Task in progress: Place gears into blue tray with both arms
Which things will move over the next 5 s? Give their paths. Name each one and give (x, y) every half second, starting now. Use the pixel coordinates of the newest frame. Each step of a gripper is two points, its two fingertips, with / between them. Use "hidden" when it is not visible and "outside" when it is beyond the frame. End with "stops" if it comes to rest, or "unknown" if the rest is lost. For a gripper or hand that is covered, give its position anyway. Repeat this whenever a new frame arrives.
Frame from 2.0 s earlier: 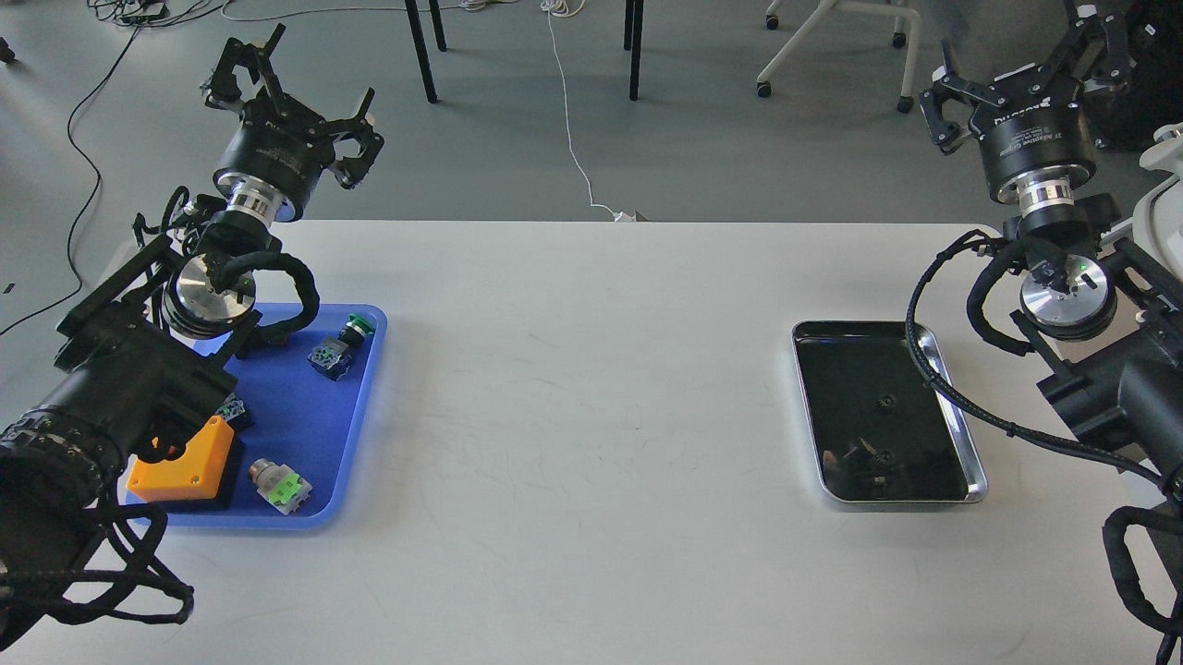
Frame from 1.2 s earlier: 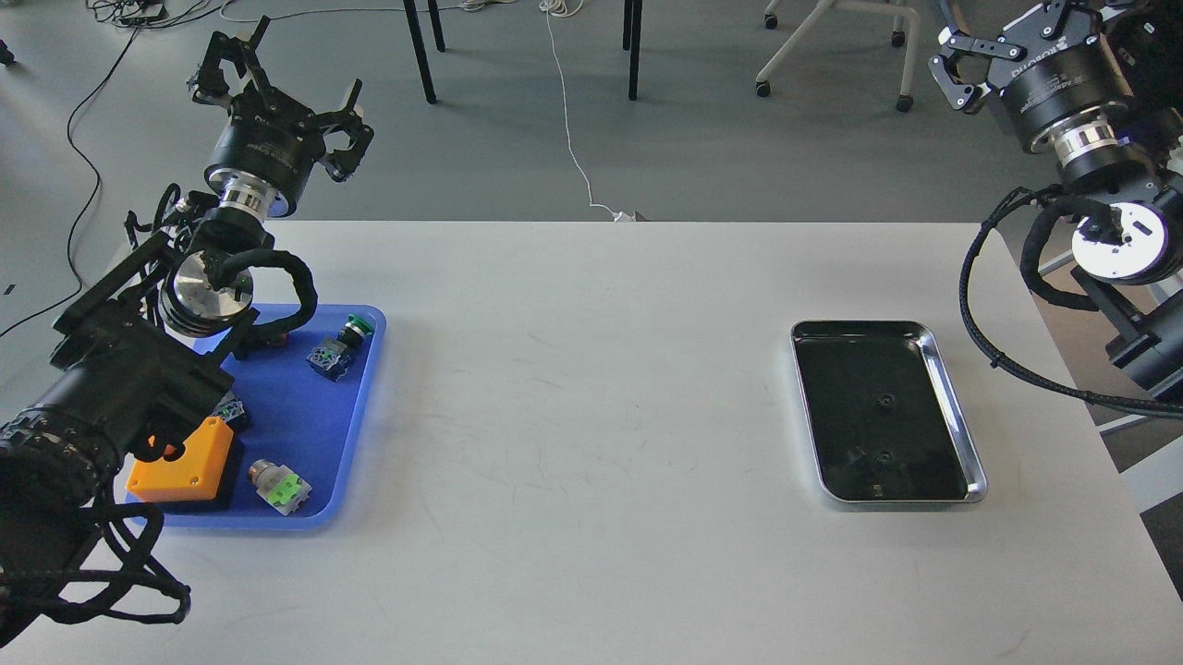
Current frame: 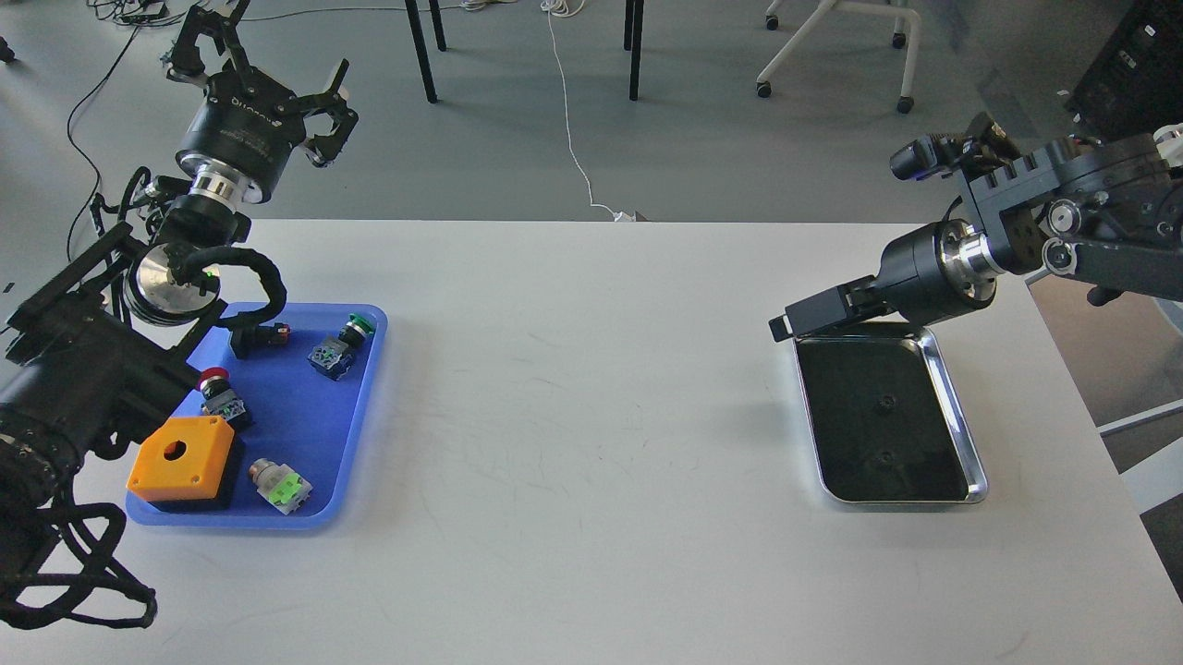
small black gear: (887, 401) (887, 401) hidden (887, 401) (887, 401) (887, 401) (884, 401) (860, 350) (727, 320) (598, 387) (517, 438)
robot's left gripper: (247, 3)/(336, 63) (246, 11)/(335, 70) (253, 30)/(340, 88) (259, 41)/(344, 98) (253, 39)/(338, 96) (251, 39)/(337, 96) (246, 39)/(332, 96) (238, 36)/(325, 93) (200, 25)/(290, 84) (181, 36)/(272, 95) (189, 41)/(278, 101)
robot's right gripper: (778, 332)/(836, 317) (854, 388)/(905, 354) (860, 411)/(897, 385) (866, 415)/(899, 393) (867, 405)/(893, 388) (872, 411)/(895, 397) (878, 409)/(887, 403) (859, 364)/(868, 358) (725, 322)/(732, 318) (601, 372)/(608, 369) (516, 440)/(523, 436)

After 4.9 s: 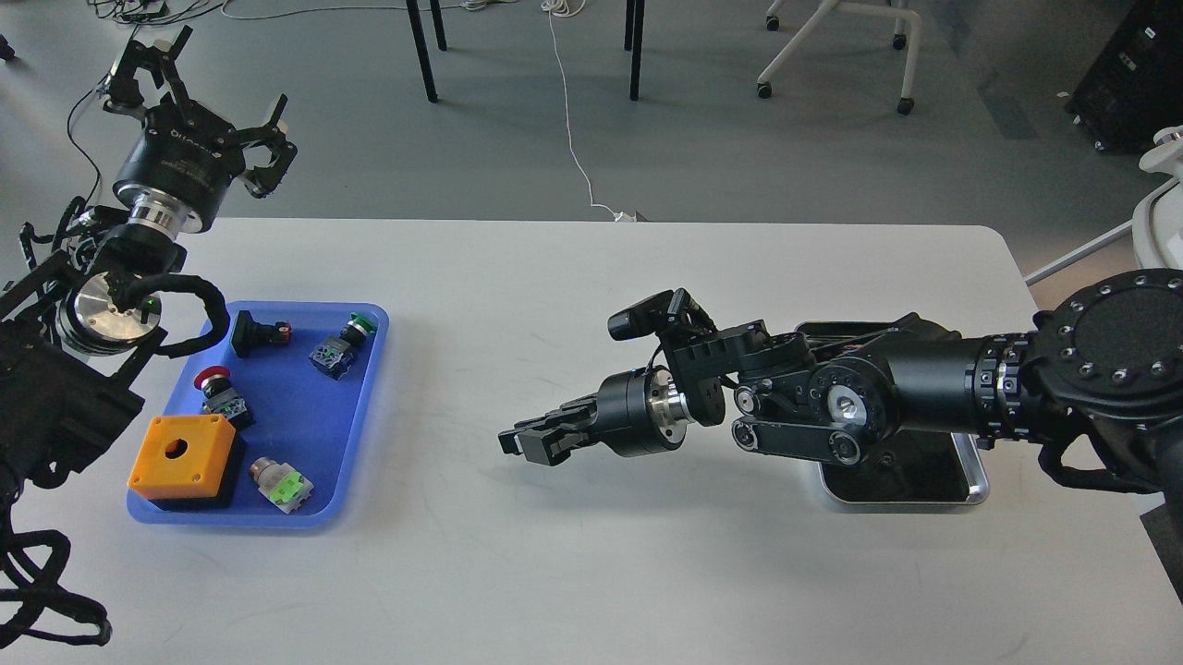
small black gear: (510, 440) (551, 429) stops
robot's left gripper: (186, 39)/(275, 98) (202, 48)/(288, 107) (195, 46)/(282, 106) (194, 46)/(281, 106) (185, 41)/(273, 102) (168, 13)/(256, 82) (308, 25)/(347, 111) (542, 164)/(512, 208) (643, 367)/(591, 328) (602, 421)/(570, 378) (585, 448)/(566, 422)
robot's right gripper: (510, 444)/(517, 440) (548, 433)/(556, 428) (552, 447)/(565, 438) (552, 443)/(576, 425) (484, 356)/(534, 335) (621, 123)/(657, 152) (818, 14)/(817, 79) (993, 5)/(938, 81) (1038, 35)/(940, 91) (1044, 132)/(944, 174) (1029, 135)/(931, 177)

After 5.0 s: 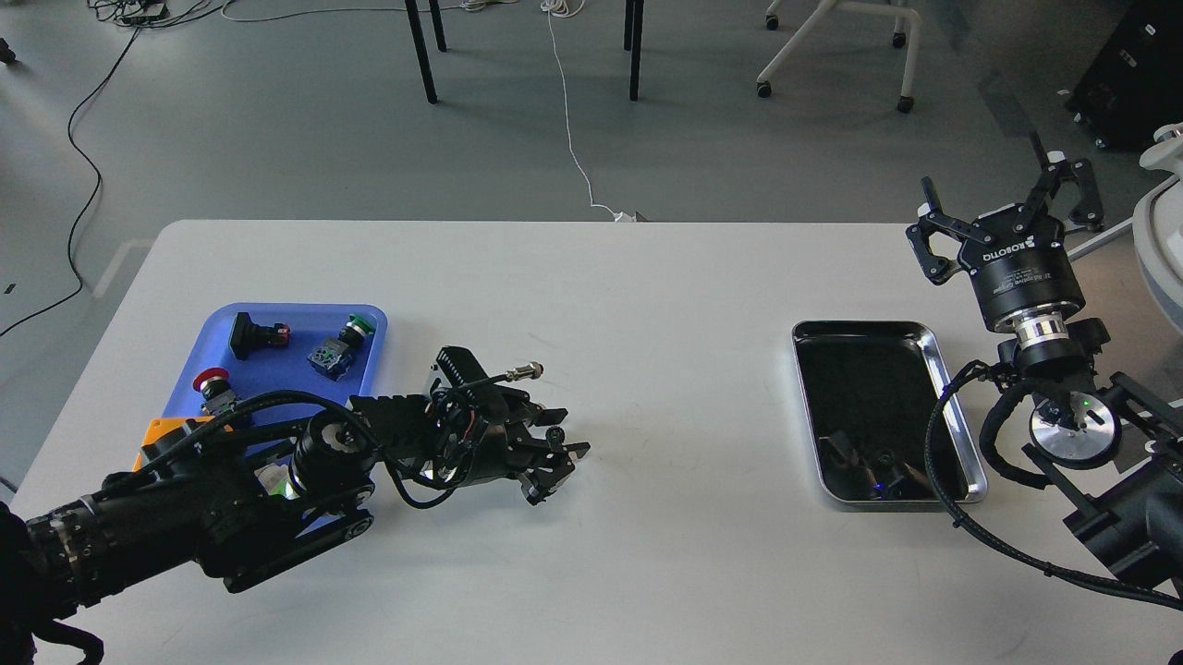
small black gear: (555, 436) (555, 436) (555, 436) (499, 360) (352, 333) (277, 380) (286, 384) hidden (290, 384) stops
robot's left gripper: (585, 448)/(566, 422) (574, 446)/(555, 421) (567, 443)/(558, 432) (543, 372)/(536, 363) (362, 336)/(353, 329) (288, 377)/(277, 371) (301, 387)/(279, 376) (320, 376)/(271, 348) (281, 162)/(230, 180) outside outside/(311, 67)
robot's right gripper: (1029, 135)/(931, 177) (1030, 133)/(932, 174) (1035, 129)/(936, 171) (1042, 126)/(942, 168) (1035, 126)/(935, 169) (1041, 124)/(941, 166) (1041, 125)/(941, 167) (1040, 126)/(940, 169) (1140, 96)/(1029, 146) outside/(1074, 21) (836, 54)/(849, 123)

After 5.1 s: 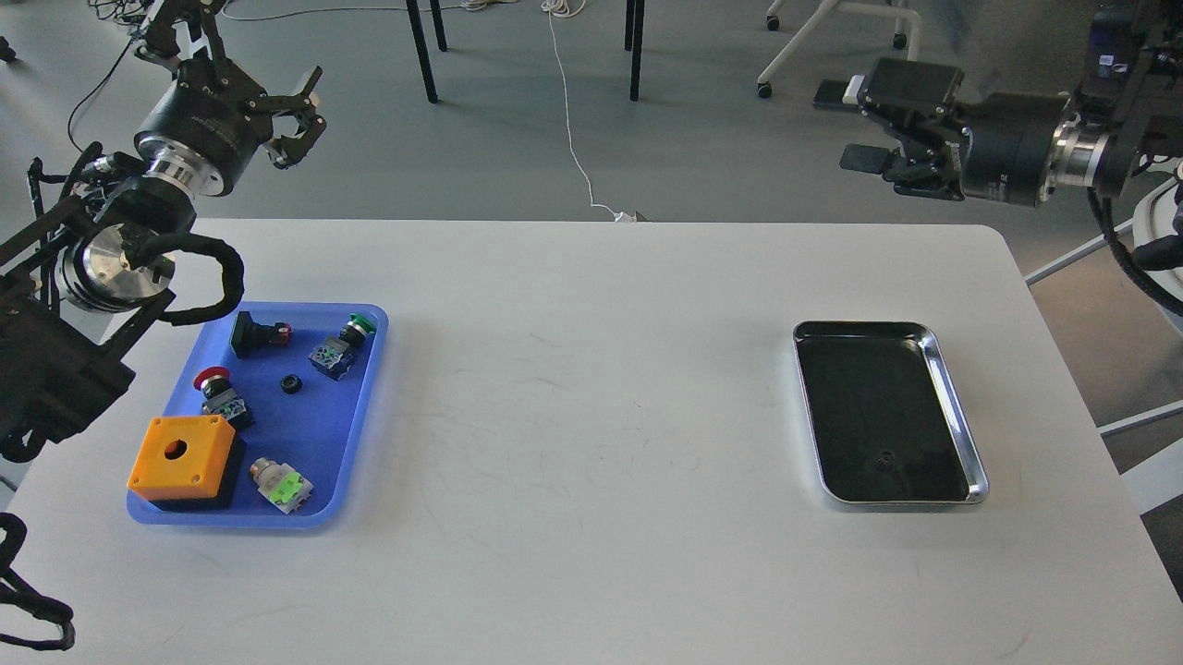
small black gear: (885, 456) (885, 456) hidden hidden hidden (865, 444) (784, 378) (603, 430) (543, 456) (551, 439) (556, 432)
robot's left gripper: outside/(307, 70) (239, 30)/(320, 97) (231, 29)/(312, 97) (221, 27)/(303, 96) (219, 26)/(302, 95) (208, 23)/(291, 92) (202, 21)/(286, 91) (199, 25)/(282, 96) (207, 22)/(289, 94) (195, 16)/(278, 89) (189, 14)/(273, 88)
robot's right gripper: (811, 121)/(840, 171) (861, 381)/(918, 366) (864, 453)/(908, 429) (861, 470)/(889, 453) (876, 469)/(894, 456) (871, 460)/(883, 451) (791, 384)/(802, 373) (575, 446)/(585, 434) (537, 460)/(550, 449) (548, 431)/(565, 417) (495, 358)/(544, 330)

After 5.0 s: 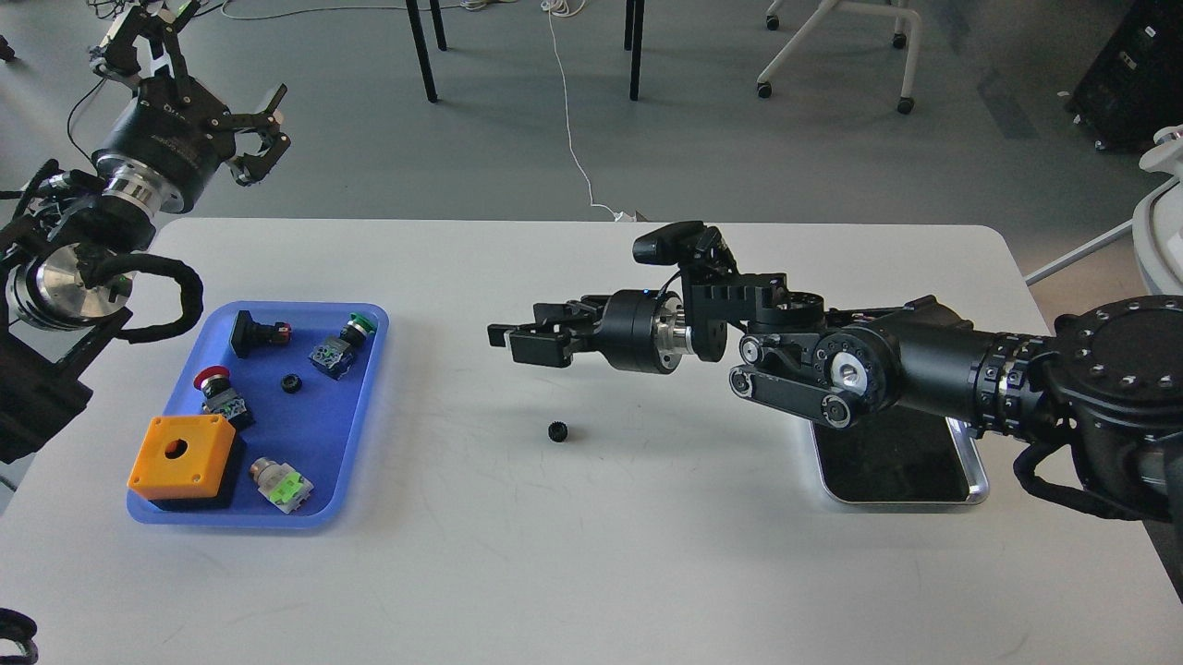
small black gear: (556, 432) (556, 432) (556, 432) (556, 432) (556, 432) (556, 432) (555, 431) (533, 415) (375, 327) (296, 394) (303, 417)
robot's left gripper: (188, 14)/(272, 87) outside/(299, 76) (513, 139)/(486, 183) (627, 395)/(584, 343) (572, 434)/(541, 393) (570, 436)/(545, 405) (579, 439)/(563, 418) (559, 427)/(554, 420) (387, 320)/(379, 314) (305, 399)/(295, 393) (320, 432)/(288, 413)
robot's right gripper: (494, 348)/(544, 322) (714, 68)/(746, 108) (936, 47)/(910, 120) (1046, 80)/(964, 145) (1039, 120)/(958, 180) (1044, 124)/(962, 184) (1044, 124)/(962, 184) (1045, 121)/(963, 181) (1056, 114)/(972, 175) (1061, 107)/(976, 168) (1068, 106)/(982, 167)

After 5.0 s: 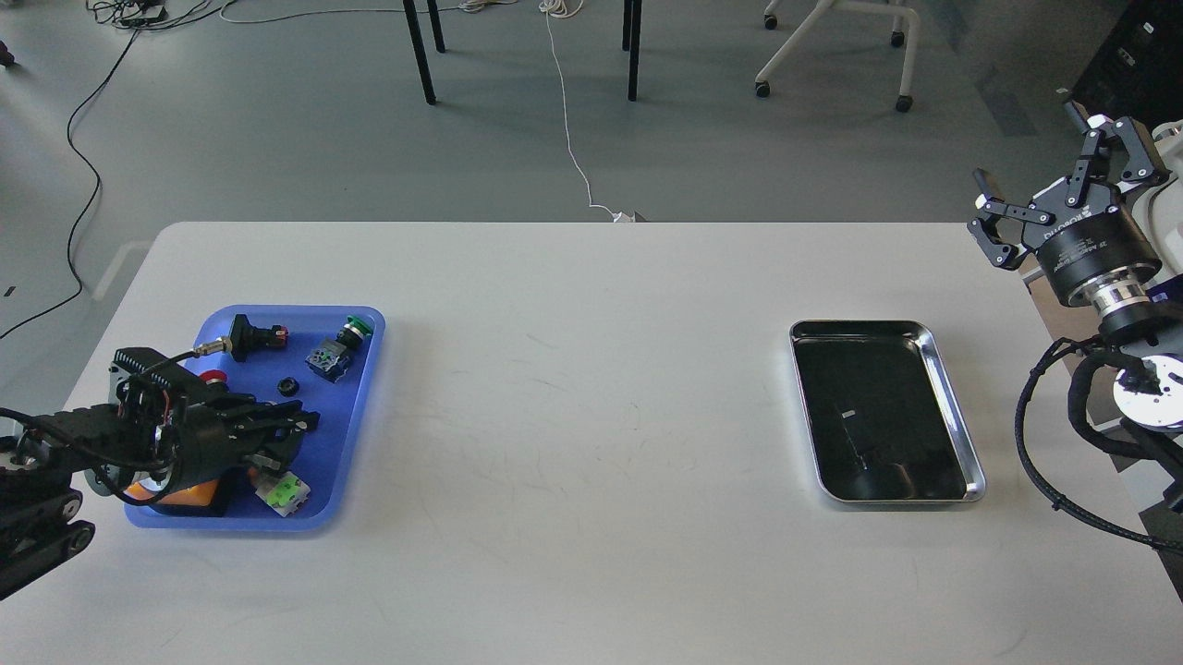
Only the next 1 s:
robot's left gripper: (320, 433)/(290, 415) (333, 348)/(277, 323) (223, 19)/(223, 90)
robot's right gripper: (1068, 106)/(982, 167) (1069, 104)/(983, 166) (1137, 50)/(1032, 112)

